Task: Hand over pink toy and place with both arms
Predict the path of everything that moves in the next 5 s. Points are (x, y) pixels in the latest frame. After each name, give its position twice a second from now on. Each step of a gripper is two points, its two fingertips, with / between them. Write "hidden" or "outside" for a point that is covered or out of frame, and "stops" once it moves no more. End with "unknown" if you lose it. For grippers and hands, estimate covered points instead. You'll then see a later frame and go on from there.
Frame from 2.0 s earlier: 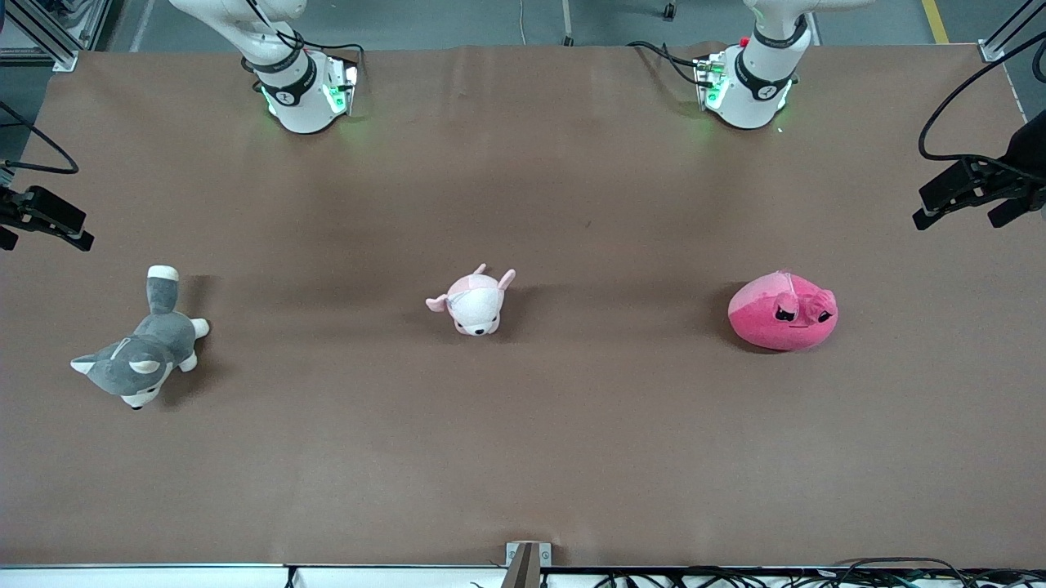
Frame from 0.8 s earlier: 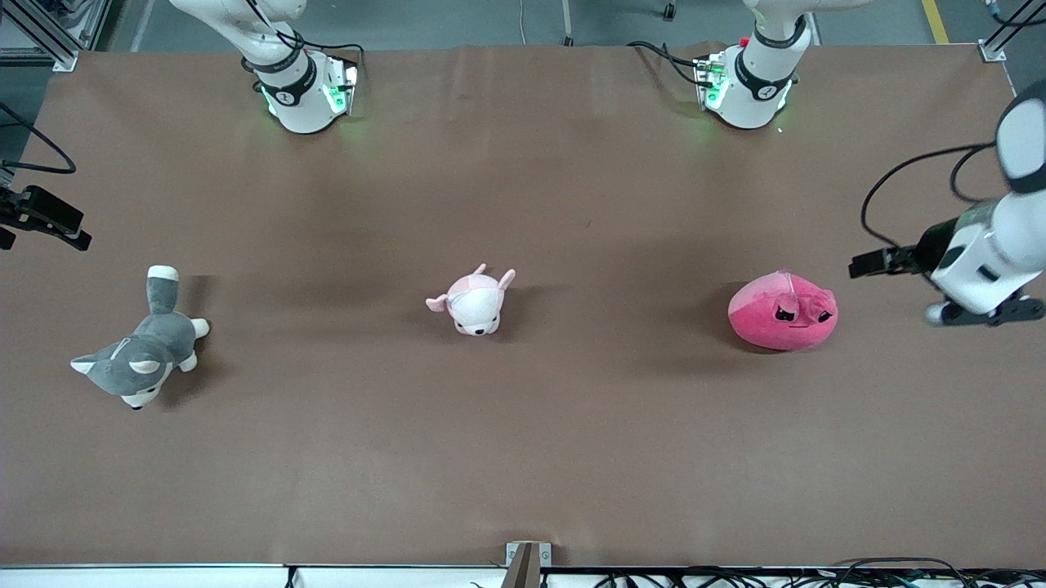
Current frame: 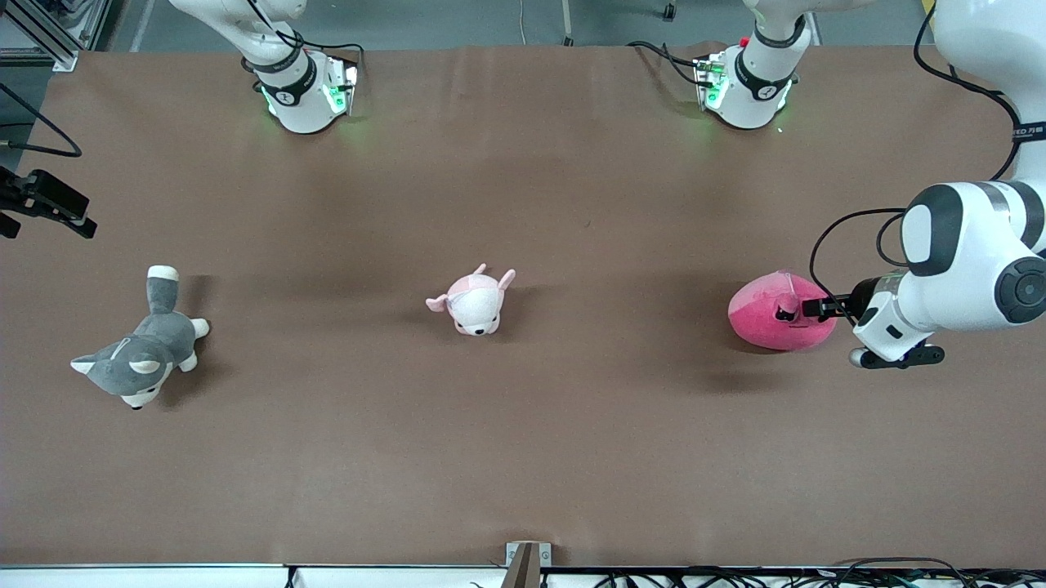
bright pink round plush toy: (783, 312) (782, 312) (735, 301) (655, 275) (530, 237) (442, 235) (425, 237) stops
robot's left gripper: (806, 309)/(845, 306) (817, 308)/(822, 307) (800, 311)/(805, 310) (679, 244)/(685, 243) (507, 193)/(513, 193) (425, 191)/(430, 192) (419, 198)/(425, 198) stops
robot's right gripper: (18, 231)/(90, 232) (18, 230)/(89, 230) (15, 230)/(87, 230) (13, 229)/(85, 230) (54, 231)/(120, 227) (141, 229)/(182, 222) (216, 226)/(252, 213) (268, 222)/(302, 206) (311, 217)/(346, 198) (330, 213)/(365, 192) (359, 218)/(393, 197)

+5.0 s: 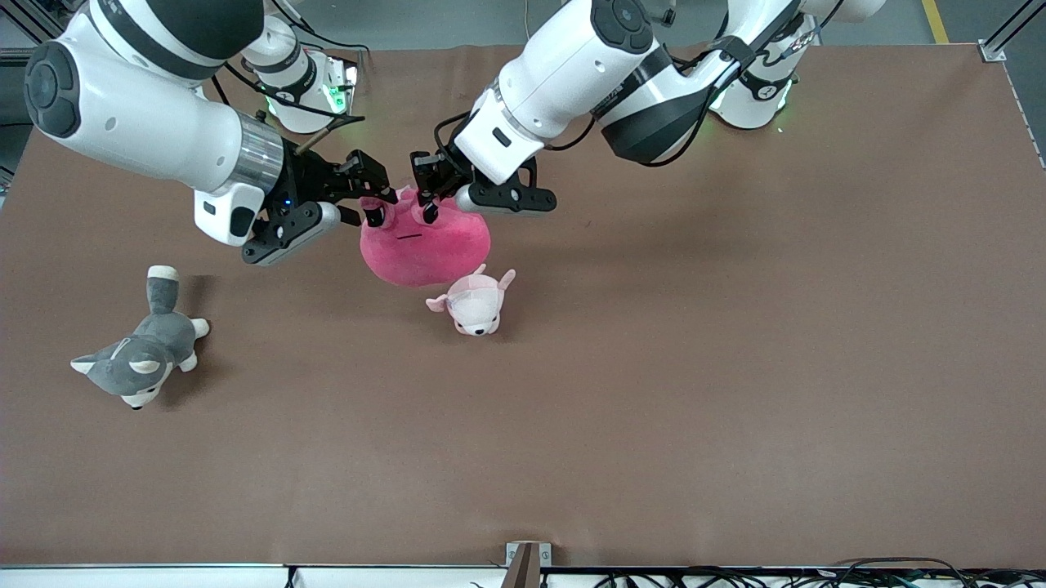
bright pink round plush toy: (425, 237) (430, 237) (381, 250) (335, 288) (299, 322) (295, 326) (313, 320) (317, 321) (313, 325) stops
robot's left gripper: (420, 201)/(426, 201) (420, 201)/(426, 201) (410, 199)/(435, 201) (436, 219)/(492, 222) (661, 252)/(711, 240) (797, 239)/(853, 229) (836, 227)/(896, 223) (870, 226)/(933, 228) (888, 225)/(954, 228) (898, 226)/(966, 228) (899, 227)/(968, 229)
robot's right gripper: (360, 218)/(394, 197) (381, 213)/(390, 208) (369, 217)/(375, 213) (285, 270)/(290, 268) (259, 310)/(263, 308) (268, 316)/(271, 314) (276, 311)/(279, 309) (283, 310)/(286, 308) (230, 318)/(253, 304) (75, 258)/(132, 244) (16, 236)/(86, 235)

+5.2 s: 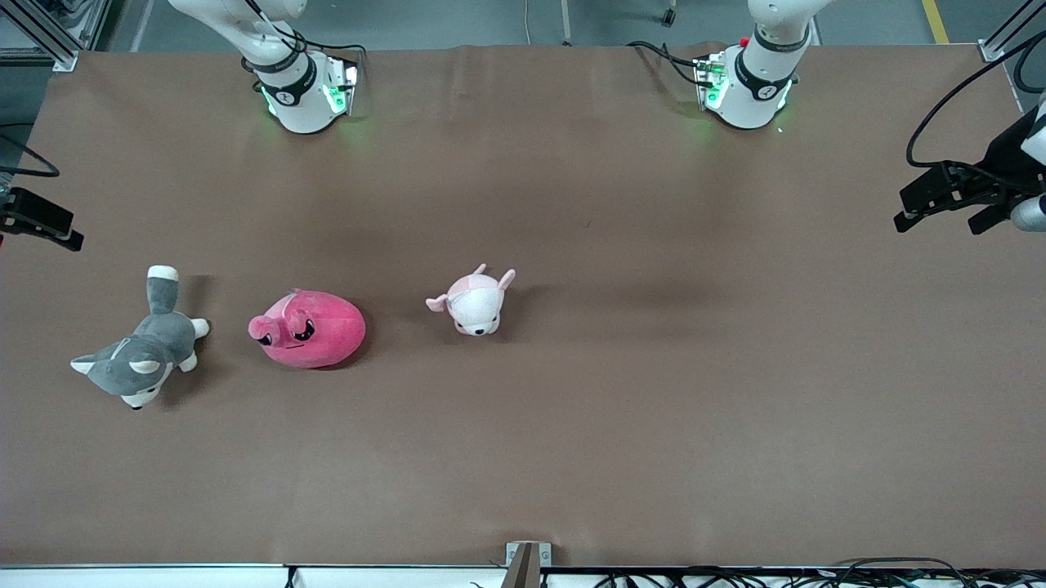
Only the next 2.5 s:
robot's right gripper: (3, 242)/(78, 242) (4, 272)/(79, 273) (17, 259)/(90, 261) (22, 240)/(94, 242) stops

